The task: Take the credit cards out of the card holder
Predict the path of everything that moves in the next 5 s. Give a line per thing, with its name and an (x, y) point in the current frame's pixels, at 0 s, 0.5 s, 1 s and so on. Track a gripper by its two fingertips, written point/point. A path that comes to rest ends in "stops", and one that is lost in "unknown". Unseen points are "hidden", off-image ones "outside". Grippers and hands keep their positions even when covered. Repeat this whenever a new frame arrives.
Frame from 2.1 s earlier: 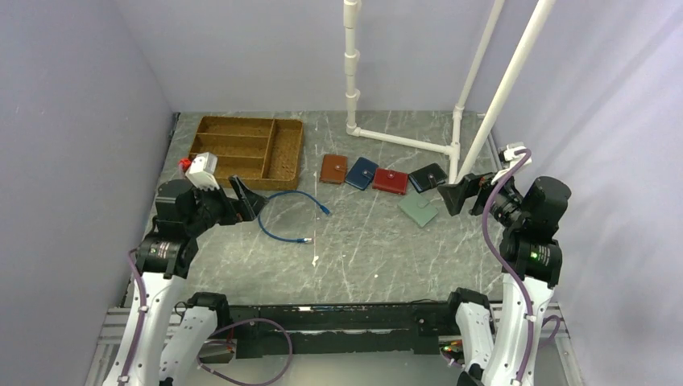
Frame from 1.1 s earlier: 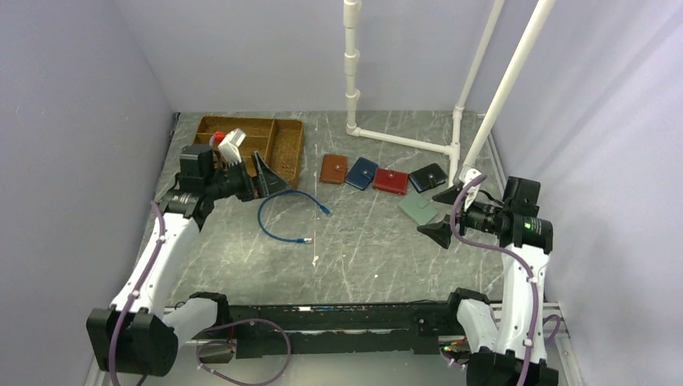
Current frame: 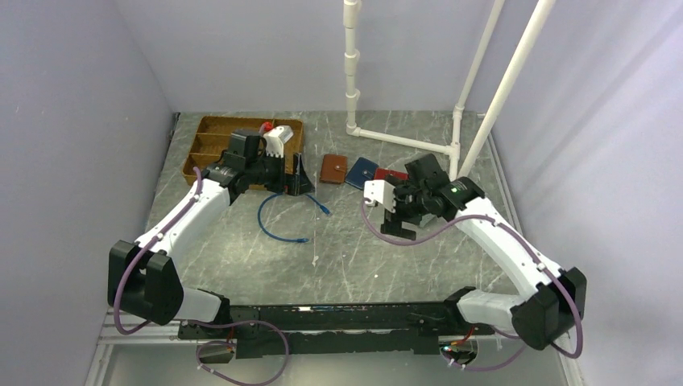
blue card holder: (362, 173) (362, 173) (362, 173) (362, 173) (362, 173) (356, 181) (344, 196) (350, 207) (354, 226) (359, 242) (355, 254)
robot's left gripper: (293, 185)/(314, 189) (286, 184)/(309, 187) (281, 181)/(306, 185) (281, 181)/(306, 185) (282, 182)/(305, 185) (284, 182)/(305, 185) (288, 183)/(308, 187) (300, 187)/(316, 193) (311, 211)/(321, 221) (319, 214)/(329, 224) (328, 221)/(339, 236)
robot's right gripper: (393, 232)/(395, 199) (366, 202)/(375, 173) (351, 182)/(369, 167) (357, 173)/(375, 160) (354, 172)/(371, 164) (354, 173)/(368, 166) (353, 184)/(353, 184) (357, 203)/(357, 203) (364, 220)/(364, 219) (369, 235)/(369, 235) (363, 245)/(363, 244)

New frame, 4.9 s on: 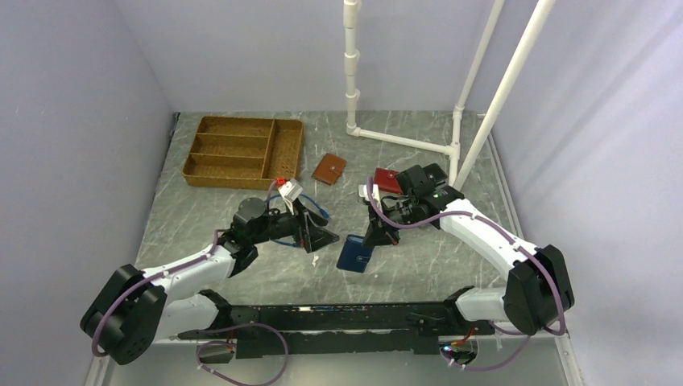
blue card holder: (355, 254) (356, 255) (356, 253) (355, 251) (356, 251) (362, 248) stops
robot's left gripper: (327, 222)/(338, 236) (340, 229)/(348, 246) (347, 246)/(356, 260) (351, 253)/(351, 253) (356, 251)/(356, 251) (360, 247)/(360, 247) (359, 250)/(359, 250) (361, 248)/(361, 248) stops
robot's right gripper: (362, 245)/(362, 245) (363, 246)/(363, 246) (363, 246)/(363, 246) (365, 251)/(364, 233) (374, 259)/(369, 232) (378, 262)/(372, 234) (379, 261)/(373, 233) (379, 261)/(374, 233) (378, 261)/(373, 235) (374, 254)/(371, 233) (370, 251)/(368, 241)

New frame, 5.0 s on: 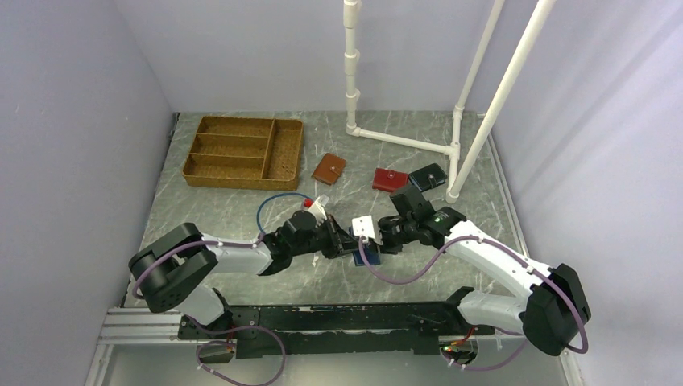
blue card holder: (365, 246) (361, 246) (358, 248) (357, 254) (358, 260) (357, 263) (356, 266) (358, 266) (358, 264) (357, 248) (358, 236)
robot's left gripper: (363, 246)/(363, 246) (360, 247)/(360, 247) (355, 247)/(355, 247) (356, 255)/(356, 255) (353, 262)/(353, 262) (353, 266)/(353, 266) (353, 268)/(353, 268) (354, 268)/(354, 268) (355, 264)/(355, 267) (338, 233)/(353, 249) (326, 233)/(346, 235)
robot's right gripper: (370, 251)/(368, 241) (367, 245)/(367, 245) (373, 250)/(372, 246) (382, 258)/(379, 234) (377, 262)/(371, 232) (375, 263)/(369, 235) (373, 267)/(366, 240) (372, 266)/(366, 246) (370, 262)/(370, 261) (369, 245)/(369, 245) (371, 233)/(371, 233)

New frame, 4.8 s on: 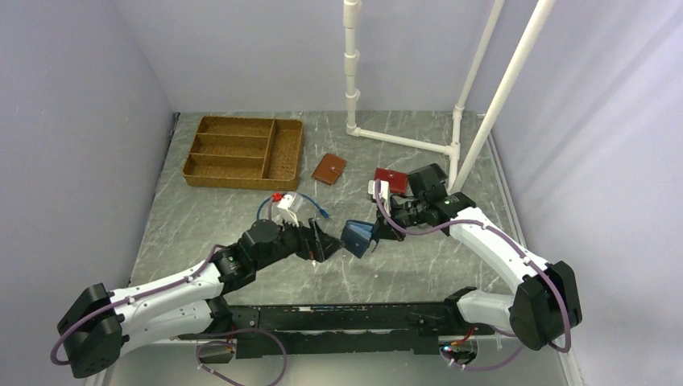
blue card holder: (357, 238) (359, 234) (360, 233) (361, 231) (360, 231) (359, 236) (358, 239) (356, 240) (356, 247) (366, 264) (364, 267)
robot's left gripper: (324, 235)/(343, 241) (335, 231)/(356, 226) (333, 237)/(358, 228) (330, 238)/(352, 230) (326, 236)/(341, 234) (334, 239)/(346, 243) (335, 241)/(345, 246) (338, 245)/(341, 247) (342, 251)/(342, 251) (351, 264)/(351, 264) (348, 268)/(348, 268)
robot's right gripper: (370, 236)/(370, 235) (371, 231)/(371, 231) (371, 232)/(371, 231) (372, 232)/(372, 231) (372, 234)/(372, 234) (369, 239)/(369, 239) (368, 241)/(368, 241) (368, 242)/(368, 242) (368, 246)/(368, 245) (368, 250)/(370, 243) (369, 253)/(372, 239)

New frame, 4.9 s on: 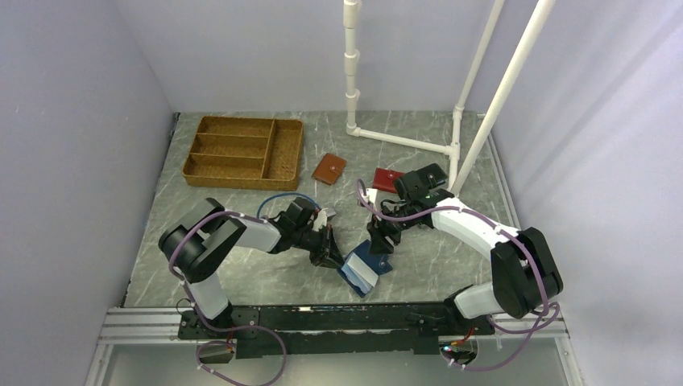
blue card holder: (365, 267) (362, 267) (359, 267) (359, 265) (359, 263) (360, 260) (359, 258) (356, 260) (356, 259) (353, 256) (349, 252)
robot's left gripper: (348, 268)/(348, 268) (348, 266)/(348, 266) (347, 265)/(347, 265) (350, 262)/(350, 262) (350, 261)/(350, 261) (350, 258)/(350, 258) (346, 263)/(346, 263) (344, 265)/(344, 265) (343, 264)/(343, 264) (333, 259)/(337, 258) (323, 249)/(331, 247)
robot's right gripper: (369, 253)/(371, 240) (371, 255)/(371, 235) (371, 265)/(365, 242) (363, 291)/(358, 283) (358, 282)/(355, 276) (361, 277)/(359, 270) (367, 267)/(365, 260) (367, 272)/(363, 260) (370, 264)/(368, 247) (364, 252)/(371, 237) (361, 250)/(368, 240)

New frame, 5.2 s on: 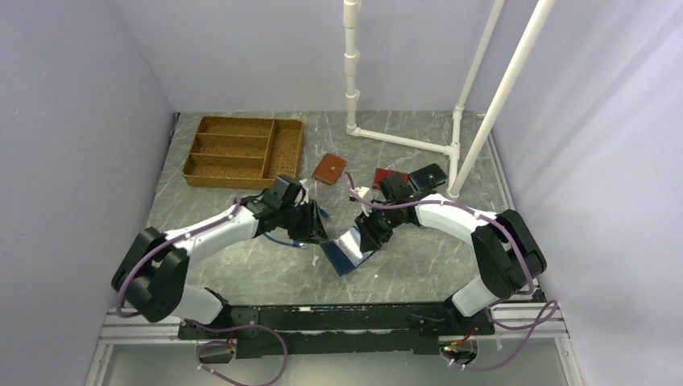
blue card holder: (348, 251) (346, 251) (346, 252) (346, 253) (344, 255) (343, 256) (343, 256) (342, 256) (335, 258) stops
robot's left gripper: (320, 241)/(328, 239) (329, 229)/(336, 226) (330, 233)/(337, 230) (324, 240)/(330, 237) (336, 235)/(336, 234) (336, 244)/(336, 244) (330, 253)/(331, 253) (329, 254)/(331, 253) (329, 253)/(335, 250) stops
robot's right gripper: (361, 250)/(365, 243) (357, 250)/(359, 247) (344, 252)/(346, 249) (337, 264)/(339, 260) (340, 266)/(340, 265) (341, 263)/(342, 261) (352, 245)/(355, 239) (354, 246)/(358, 239) (345, 253)/(347, 249) (349, 246)/(353, 243) (347, 247)/(349, 245)

